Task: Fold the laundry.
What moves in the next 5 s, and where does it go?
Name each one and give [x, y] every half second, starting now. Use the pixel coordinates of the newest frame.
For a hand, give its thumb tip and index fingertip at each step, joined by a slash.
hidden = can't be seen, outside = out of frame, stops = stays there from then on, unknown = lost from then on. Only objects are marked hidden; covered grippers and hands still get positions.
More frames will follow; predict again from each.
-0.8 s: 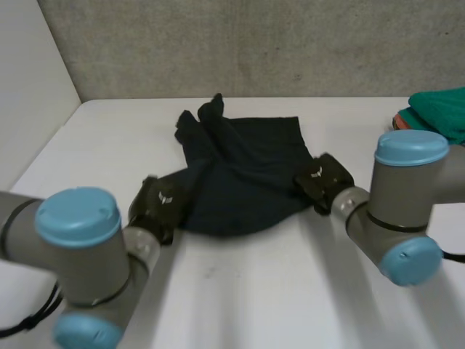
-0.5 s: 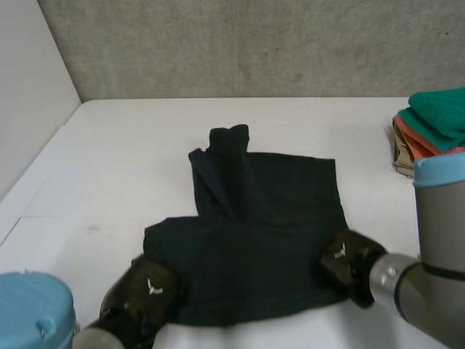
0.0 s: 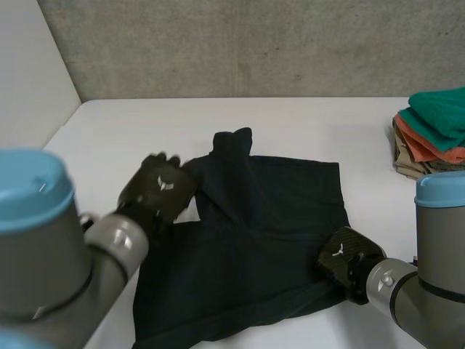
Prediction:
black shorts: [242, 245] [242, 245] [243, 241] [244, 238] [246, 238] [253, 255] [263, 217] [262, 198] [266, 195] [273, 202] [259, 204]
left robot hand: [190, 200]/[196, 167] [207, 174]/[208, 153] [193, 223]/[196, 198] [180, 271]/[184, 244] [171, 315]/[175, 286] [181, 342]/[179, 314] [203, 183]/[207, 156] [215, 133]/[221, 93] [211, 169]/[216, 126] [187, 180]/[202, 110] [198, 188]/[208, 136]
right robot hand: [327, 280]/[317, 263] [325, 273]/[315, 257] [329, 263]/[318, 247] [332, 253]/[321, 237] [338, 254]/[327, 237] [354, 296]/[343, 276] [330, 197]/[321, 179] [331, 151]/[320, 121] [355, 222]/[345, 196] [311, 171]/[296, 145] [296, 192]/[280, 155]

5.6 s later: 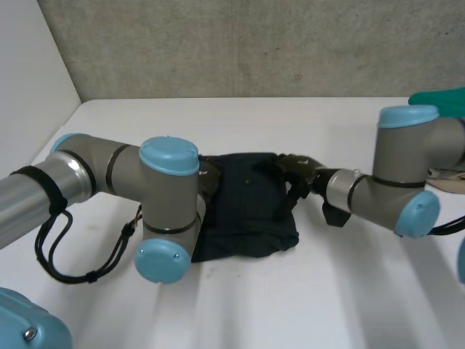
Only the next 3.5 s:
black shorts: [243, 206] [240, 206] [238, 206] [272, 173] [361, 89] [440, 63] [445, 109] [443, 108]
left robot hand: [211, 198]/[215, 167] [215, 193]/[230, 151] [220, 189]/[245, 134] [227, 184]/[259, 118] [238, 177]/[272, 103] [254, 181]/[291, 100] [267, 196]/[309, 115] [278, 201]/[324, 116]
right robot hand: [278, 217]/[260, 167] [268, 219]/[254, 177] [259, 221]/[247, 187] [253, 222]/[243, 193] outside outside outside outside

